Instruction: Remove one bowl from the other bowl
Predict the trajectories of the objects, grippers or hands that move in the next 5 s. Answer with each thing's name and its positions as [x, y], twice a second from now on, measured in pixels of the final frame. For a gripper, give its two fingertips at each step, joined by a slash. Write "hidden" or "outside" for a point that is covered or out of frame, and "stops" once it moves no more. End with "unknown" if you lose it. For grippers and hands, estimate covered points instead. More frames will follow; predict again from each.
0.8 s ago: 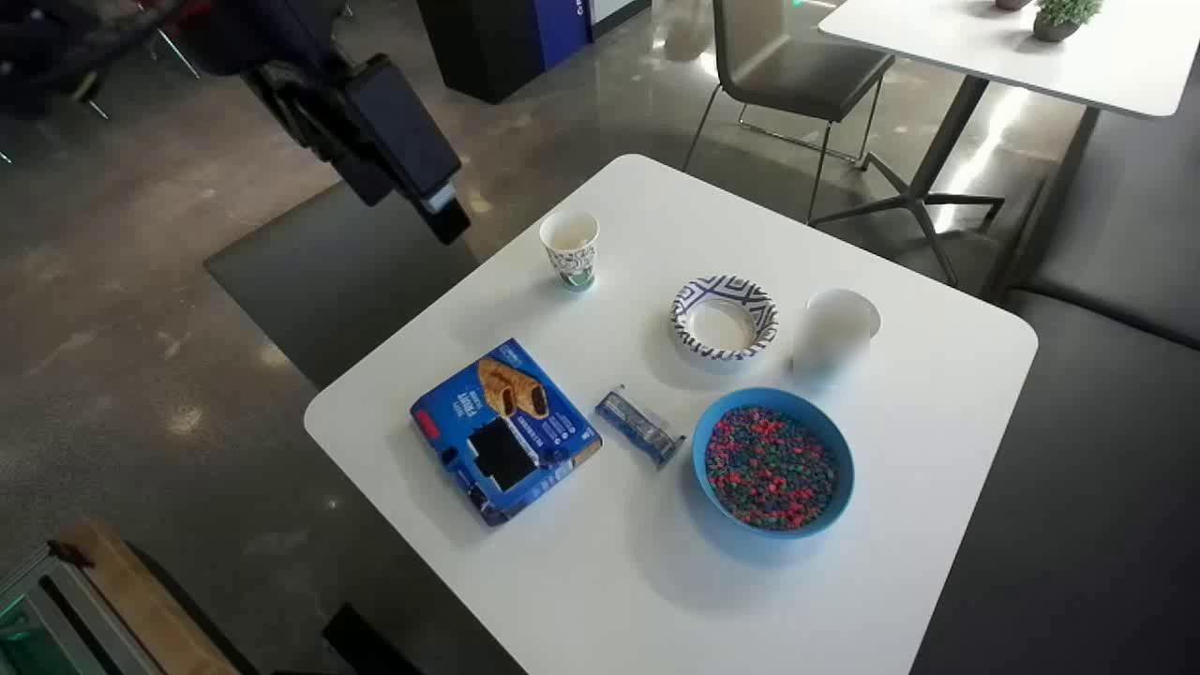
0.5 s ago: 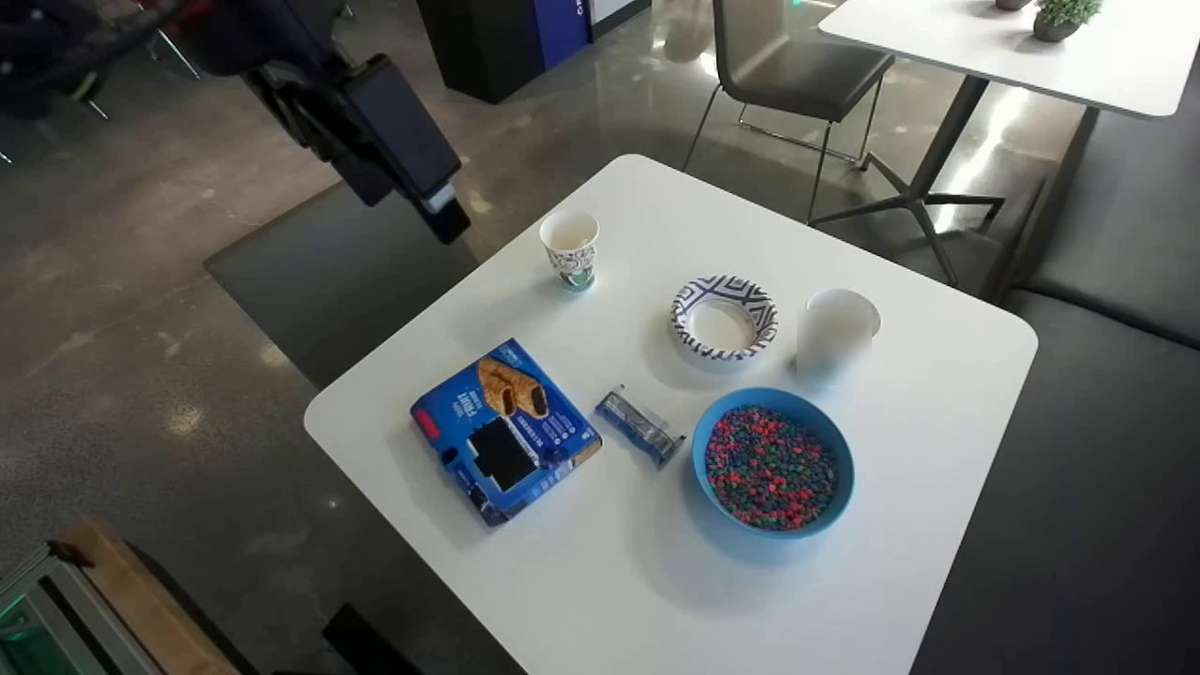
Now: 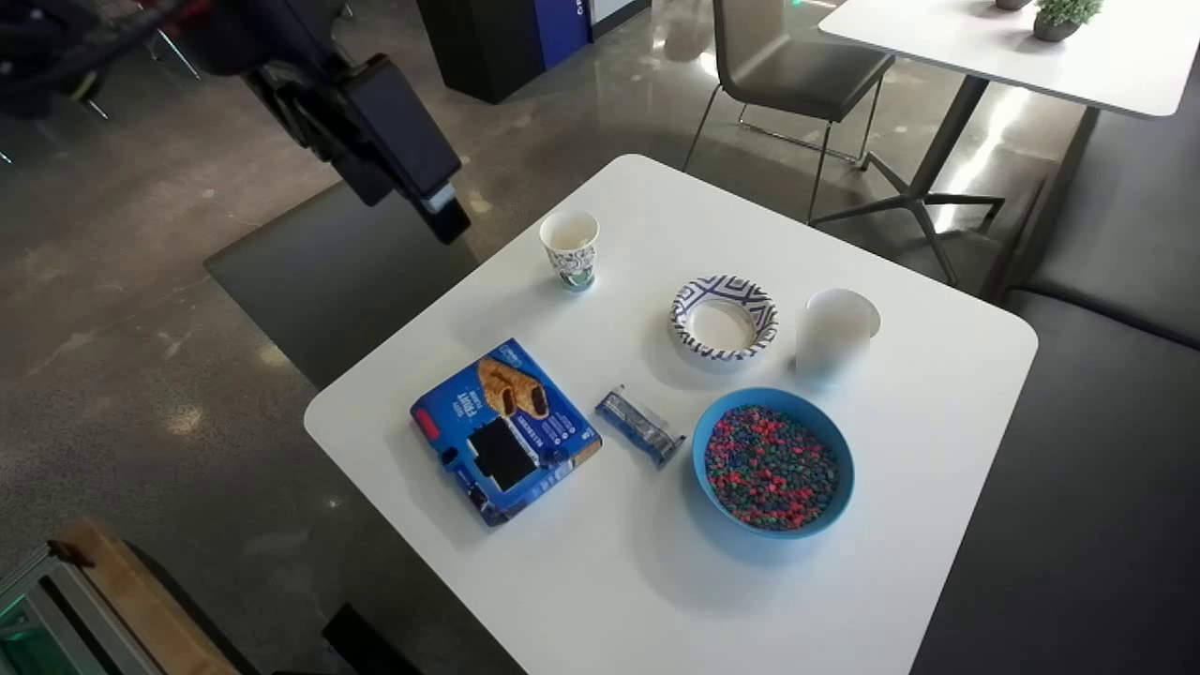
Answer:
gripper: [460, 233]/[388, 201] [488, 253]/[443, 207] [622, 288]/[561, 262] [692, 299]/[621, 288] [692, 297]/[621, 286] [681, 307]/[612, 299] [703, 309]/[636, 314] [712, 302]/[648, 315] [710, 301]/[647, 315] [711, 299]/[653, 319] [705, 311]/[665, 327]

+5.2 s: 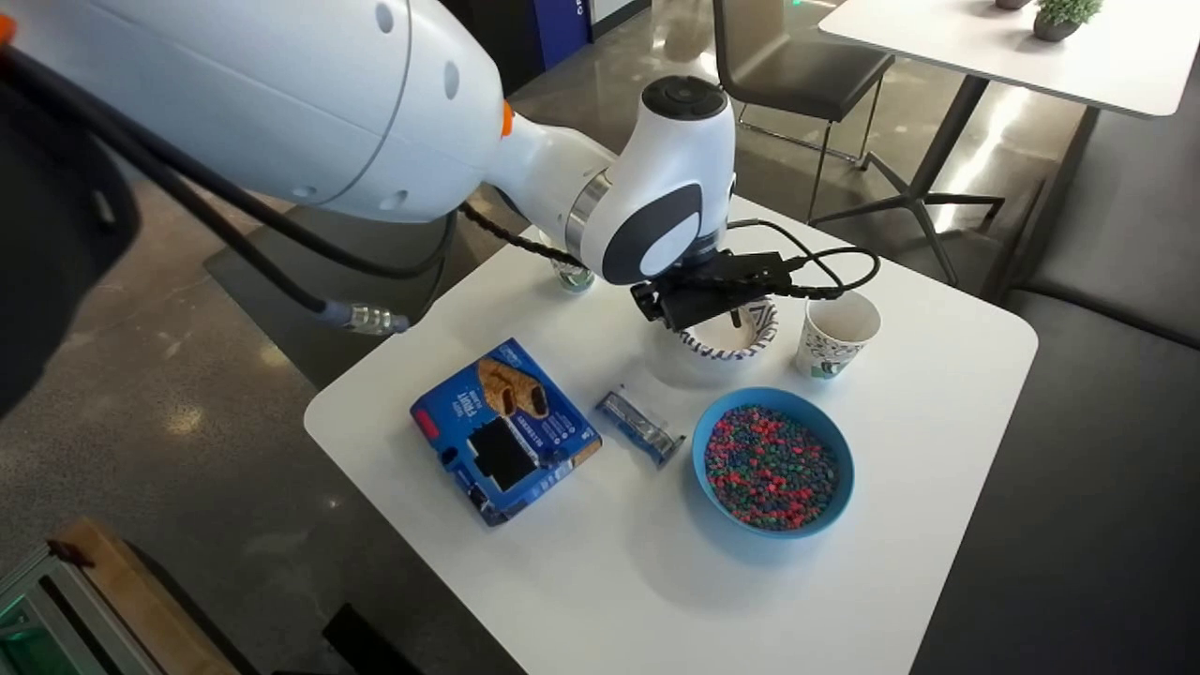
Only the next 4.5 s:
patterned paper bowl (inner): [724, 319] [724, 319] [723, 318] [720, 312] [717, 300] [720, 278] [716, 234] [677, 197] [640, 198] [650, 220]
patterned paper bowl (outer): [724, 323] [724, 323] [723, 322] [720, 314] [717, 303] stops
gripper: [703, 312]/[670, 326] [692, 319]/[669, 328] [686, 320]/[673, 326] [682, 325]/[672, 330] [681, 311]/[678, 312] [689, 292]/[686, 293] [698, 246]/[696, 248] [655, 216]/[654, 217] [633, 233]/[632, 235] [646, 241]/[630, 260]

